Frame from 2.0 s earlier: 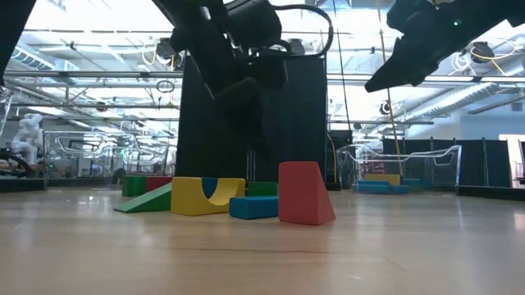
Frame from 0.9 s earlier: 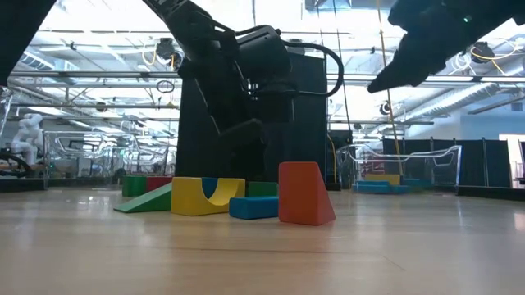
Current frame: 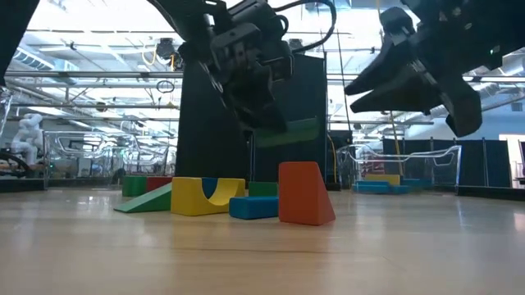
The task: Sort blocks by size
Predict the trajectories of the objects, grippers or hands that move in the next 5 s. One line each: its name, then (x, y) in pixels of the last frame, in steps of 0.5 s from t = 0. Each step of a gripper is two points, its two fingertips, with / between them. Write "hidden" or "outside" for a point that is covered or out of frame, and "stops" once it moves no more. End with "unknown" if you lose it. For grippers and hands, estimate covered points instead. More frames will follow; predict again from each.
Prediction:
long green block: (286, 133) (294, 121) (303, 112) (307, 110) (308, 107) (328, 100) (358, 102) (375, 114) (381, 129) (388, 154) (392, 173)
robot's left gripper: (286, 127)/(285, 119) (294, 116)/(294, 106) (301, 109)/(300, 98) (306, 103)/(306, 93) (305, 109)/(305, 94) (298, 109)/(296, 80) (271, 52)/(271, 36) (226, 69)/(225, 57) (208, 110)/(208, 101) (195, 128)/(196, 123) (195, 129)/(195, 124)
robot's right gripper: (353, 108)/(348, 95) (334, 119)/(327, 96) (322, 118)/(316, 102) (320, 114)/(317, 109) (321, 112)/(320, 109) (334, 98)/(333, 95) (366, 103)/(366, 101) (390, 109)/(392, 107) (389, 128)/(392, 128) (389, 157)/(392, 157) (384, 160)/(393, 159)

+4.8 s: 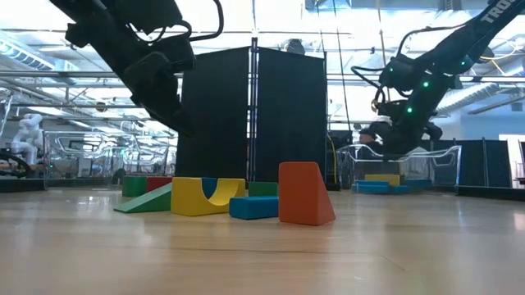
long green block: (392, 169) (393, 179) stops
short blue rectangular block: hidden hidden hidden hidden hidden hidden hidden hidden hidden (161, 114) (134, 135)
robot's left gripper: (196, 128)/(196, 123) (194, 129)/(195, 125) (193, 128)/(200, 126) (195, 145)/(206, 140) (200, 144)/(200, 147) (189, 170)/(187, 178) (189, 180)/(188, 185) (188, 181)/(190, 183) (193, 132)/(195, 132) (154, 108)/(158, 109) (125, 134)/(129, 135)
robot's right gripper: (385, 160)/(392, 159) (382, 151)/(391, 150) (367, 105)/(374, 109) (354, 89)/(359, 95) (347, 80)/(351, 87) (340, 96)/(344, 102) (337, 89)/(340, 95) stops

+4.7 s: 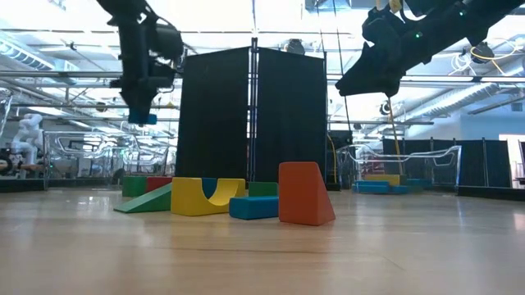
short blue rectangular block: (143, 119) (128, 145) (118, 156) (119, 164) (118, 176) (116, 181) stops
robot's left gripper: (140, 115)/(144, 116) (126, 143)/(131, 143) (117, 153)/(122, 153) (116, 164)/(122, 164) (115, 164)/(125, 164) (114, 149)/(124, 148) (130, 113)/(136, 110) (169, 91)/(173, 82) (194, 111)/(193, 102) (199, 149)/(192, 147) (199, 184)/(187, 189)

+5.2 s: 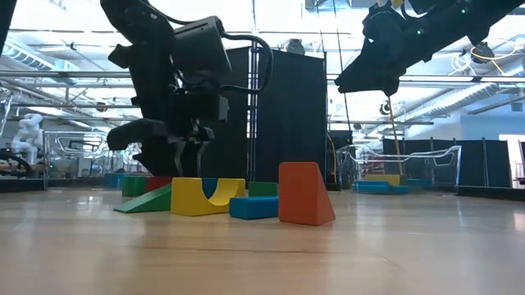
small red block: hidden hidden (187, 136) (174, 135) (153, 132) (132, 129) (120, 151) (113, 163) (108, 170) (102, 180) (102, 180)
robot's left gripper: (199, 187)/(187, 192) (200, 187)/(193, 190) (203, 152)/(201, 152) (177, 113)/(179, 113) (148, 113)/(153, 115) (127, 126)/(133, 128) (116, 148)/(122, 148) (111, 161)/(118, 161) (110, 160)/(121, 162) (116, 134)/(128, 135) (130, 113)/(138, 111)

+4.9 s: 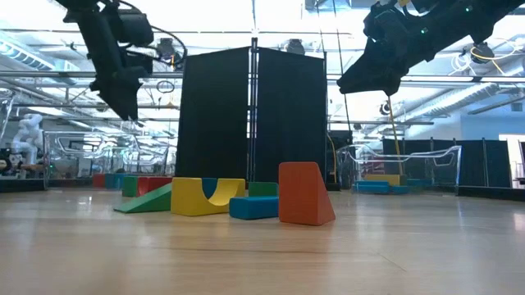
red rectangular block: (155, 187) (155, 187) (155, 187) (155, 187) (155, 187) (155, 187) (153, 188) (140, 189) stops
blue block: (208, 188) (208, 188) (208, 188) (208, 188) (208, 188) (208, 188) hidden (170, 188) stops
robot's left gripper: (126, 115)/(135, 114) (163, 99)/(169, 92) (198, 72)/(199, 60) (225, 90)/(224, 80) (235, 135)/(229, 132) (218, 155)/(209, 159) (195, 162)/(186, 172) (187, 158)/(181, 170) (222, 144)/(211, 146) (232, 166)/(218, 171) (237, 177)/(223, 181)

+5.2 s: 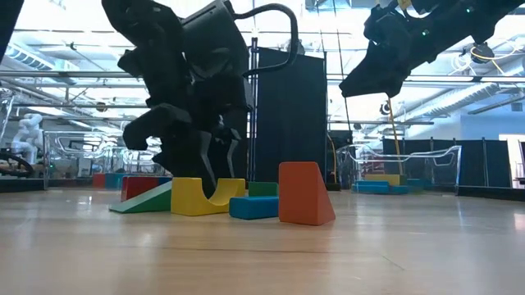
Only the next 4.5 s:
blue wedge block: hidden hidden (224, 163) (200, 139) (161, 109) (135, 119) (123, 138) (113, 155) (113, 166) (113, 176)
robot's left gripper: (237, 190)/(222, 195) (236, 197)/(224, 202) (232, 185)/(228, 186) (198, 126)/(199, 126) (160, 104)/(165, 105) (131, 117)/(136, 119) (111, 139)/(116, 141) (113, 153)/(117, 154) (115, 159)/(120, 161) (113, 159)/(121, 162)

